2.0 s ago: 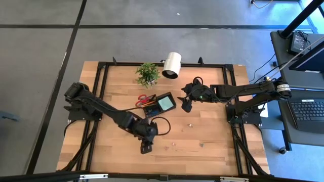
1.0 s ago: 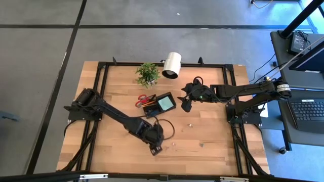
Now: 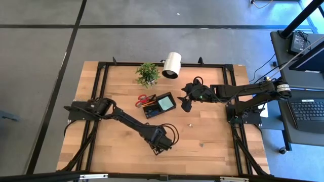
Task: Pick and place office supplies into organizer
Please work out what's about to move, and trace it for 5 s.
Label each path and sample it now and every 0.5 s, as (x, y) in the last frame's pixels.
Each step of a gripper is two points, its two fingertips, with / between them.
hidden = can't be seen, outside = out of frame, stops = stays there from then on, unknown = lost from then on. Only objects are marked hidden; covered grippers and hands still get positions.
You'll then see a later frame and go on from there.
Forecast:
robot's left gripper: (151, 138)/(154, 142) (152, 139)/(154, 143) (152, 139)/(153, 142) (153, 137)/(154, 139) (152, 120)/(152, 122) (153, 113)/(153, 115) (153, 108)/(154, 110) (153, 107)/(154, 110) (154, 107)/(154, 111) (157, 122)/(153, 125) (162, 133)/(157, 134)

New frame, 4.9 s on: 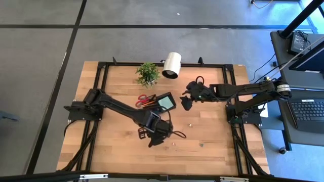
robot's left gripper: (162, 132)/(157, 133) (165, 136)/(160, 136) (166, 135)/(161, 135) (165, 136)/(160, 136) (163, 136)/(159, 136) (161, 136)/(159, 136) (162, 134)/(161, 134) (159, 118)/(158, 119) (156, 108)/(155, 109) (157, 107)/(154, 109) (155, 121)/(153, 123)

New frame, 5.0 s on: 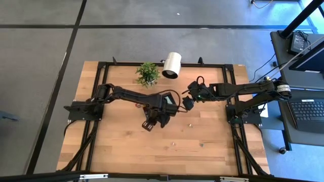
robot's left gripper: (155, 121)/(153, 123) (155, 127)/(153, 132) (166, 136)/(165, 142) (168, 144)/(167, 150) (169, 147)/(169, 153) (167, 143)/(167, 149) (165, 146)/(166, 152) (165, 146)/(166, 152) (166, 146)/(166, 150) (166, 147)/(166, 150) (164, 146)/(164, 148)
robot's right gripper: (183, 99)/(188, 93) (183, 99)/(188, 94) (193, 101)/(198, 95) (190, 94)/(196, 89) (191, 97)/(196, 91) stops

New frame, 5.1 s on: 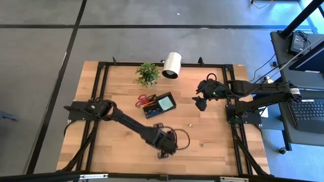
robot's left gripper: (164, 141)/(164, 143) (157, 115)/(157, 117) (155, 107)/(156, 108) (152, 108)/(153, 110) (151, 109)/(152, 111) (154, 109)/(155, 113) (168, 125)/(167, 130) (173, 139)/(172, 145) (174, 142)/(173, 148) stops

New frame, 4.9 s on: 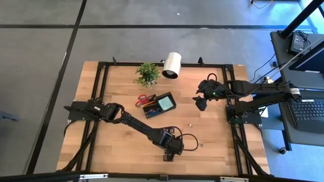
robot's left gripper: (174, 142)/(173, 148) (174, 143)/(174, 147) (174, 144)/(173, 145) (159, 127)/(159, 128) (154, 110)/(154, 111) (152, 108)/(152, 110) (152, 107)/(151, 110) (153, 109)/(153, 112) (159, 108)/(160, 112) (140, 109)/(141, 113) (127, 112)/(126, 116)
robot's right gripper: (193, 99)/(197, 92) (193, 99)/(197, 92) (193, 99)/(197, 92) (193, 98)/(197, 92) (192, 98)/(197, 92) (192, 98)/(197, 91) (193, 97)/(197, 91) (193, 97)/(197, 91) (195, 107)/(198, 100) (193, 109)/(197, 103) (184, 112)/(189, 108)

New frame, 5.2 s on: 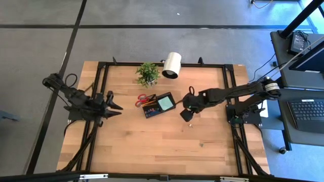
robot's right gripper: (185, 114)/(190, 109) (187, 124)/(193, 118) (188, 128)/(194, 121) (188, 128)/(193, 122) (188, 128)/(193, 121) (188, 129)/(192, 122) (189, 129)/(192, 124) (190, 128)/(192, 125) (190, 127)/(191, 125) (180, 128)/(181, 126) (152, 112)/(153, 110)

